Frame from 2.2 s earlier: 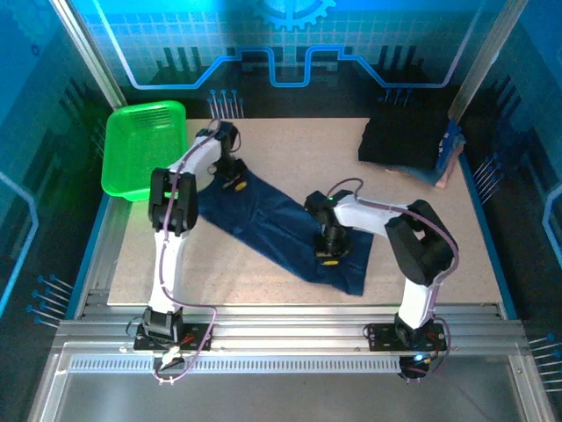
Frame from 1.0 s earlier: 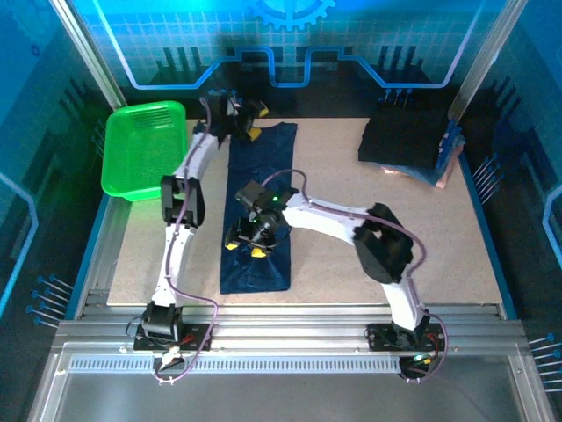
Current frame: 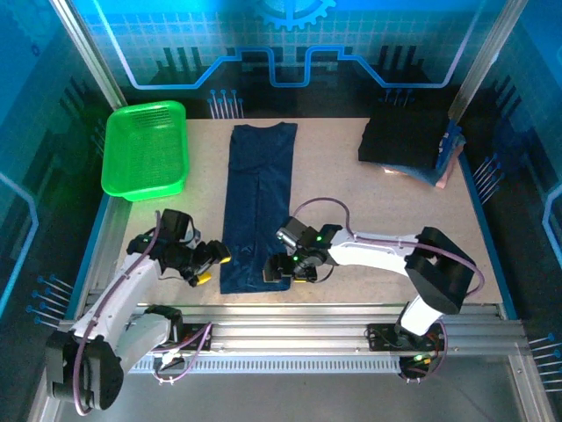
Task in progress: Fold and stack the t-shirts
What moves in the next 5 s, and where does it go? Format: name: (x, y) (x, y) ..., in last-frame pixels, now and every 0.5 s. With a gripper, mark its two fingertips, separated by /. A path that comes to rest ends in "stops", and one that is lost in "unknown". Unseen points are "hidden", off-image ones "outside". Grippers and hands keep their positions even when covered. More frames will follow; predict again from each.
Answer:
navy t-shirt with cartoon print: (258, 211) (258, 211) (258, 214) (258, 216) (258, 209) (259, 195) (259, 184) (260, 183) (261, 181) (261, 177) (261, 174)
left gripper: (211, 277)/(230, 258) (220, 285)/(234, 271) (224, 284)/(234, 275) (227, 284)/(233, 279) (229, 259)/(233, 255) (230, 218)/(234, 214) (228, 178)/(233, 171) (211, 142)/(219, 124) (213, 136)/(221, 118) (228, 149)/(233, 139) (242, 163)/(245, 159)
right gripper: (292, 281)/(265, 280) (290, 283)/(265, 280) (288, 286)/(272, 283) (285, 290)/(279, 286) (284, 266)/(281, 263) (283, 225)/(281, 222) (287, 185)/(282, 180) (306, 149)/(289, 138) (303, 144)/(287, 132) (286, 158)/(277, 150) (270, 171)/(267, 169)

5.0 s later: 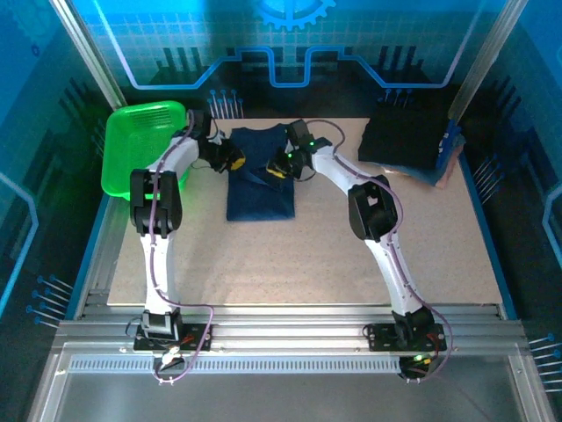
navy t-shirt with cartoon print: (261, 174) (261, 174) (261, 173) (261, 171) (261, 171) (260, 174) (260, 176) (260, 176) (260, 176) (260, 176) (270, 186)
left gripper: (242, 163)/(245, 159) (243, 175)/(248, 168) (245, 193)/(250, 187) (248, 215)/(252, 211) (247, 216)/(250, 213) (232, 210)/(248, 198) (226, 216)/(243, 200) (224, 230)/(236, 213) (225, 232)/(234, 215) (230, 226)/(234, 219) (233, 224)/(236, 221)
right gripper: (270, 171)/(267, 169) (268, 192)/(264, 189) (265, 194)/(261, 191) (262, 187)/(258, 184) (273, 145)/(270, 142) (305, 158)/(289, 153) (311, 181)/(292, 174) (300, 211)/(284, 201) (292, 215)/(278, 206) (289, 217)/(279, 211) (291, 229)/(287, 226)

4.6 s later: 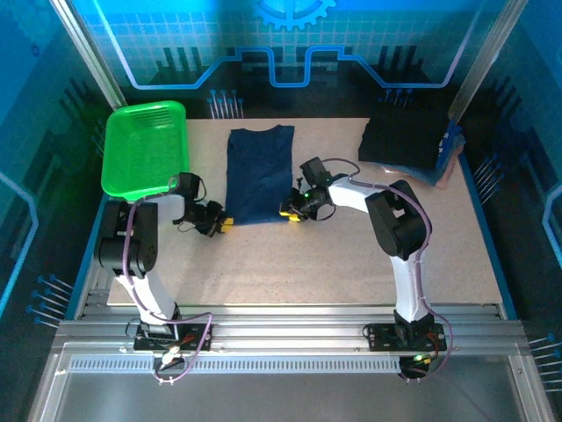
navy t-shirt with cartoon print: (260, 176) (272, 189) (274, 217) (275, 217) (276, 209) (277, 205) (278, 201) (278, 201) (278, 201) (281, 198) (310, 169)
left gripper: (231, 225)/(234, 221) (234, 224)/(236, 221) (228, 252)/(230, 248) (231, 227)/(233, 223) (234, 197)/(239, 189) (234, 184)/(244, 167) (234, 170)/(249, 144) (220, 164)/(237, 142) (220, 225)/(227, 217) (218, 229)/(223, 221) (223, 201)/(227, 194)
right gripper: (288, 218)/(280, 213) (292, 232)/(289, 229) (299, 258)/(297, 256) (304, 233)/(302, 231) (309, 202)/(303, 198) (314, 185)/(303, 177) (319, 168)/(304, 156) (319, 175)/(294, 171) (303, 187)/(287, 192) (300, 186)/(296, 186) (318, 155)/(314, 153)

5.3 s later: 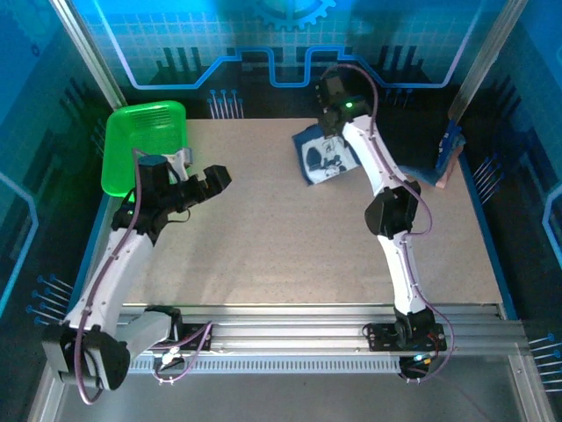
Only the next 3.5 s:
navy t-shirt with cartoon print: (328, 152) (376, 120) (384, 121) (394, 126) (400, 129) stops
left gripper: (226, 185)/(230, 178) (230, 181)/(235, 174) (230, 177)/(235, 170) (228, 176)/(232, 169) (227, 173)/(231, 166) (223, 176)/(228, 169) (216, 184)/(220, 177) (209, 193)/(213, 185)
right gripper: (328, 135)/(324, 134) (375, 111)/(371, 109) (397, 110)/(393, 108) (417, 117)/(414, 115) (432, 127)/(421, 120) (422, 152)/(407, 142) (398, 184)/(387, 178) (373, 217)/(366, 213)

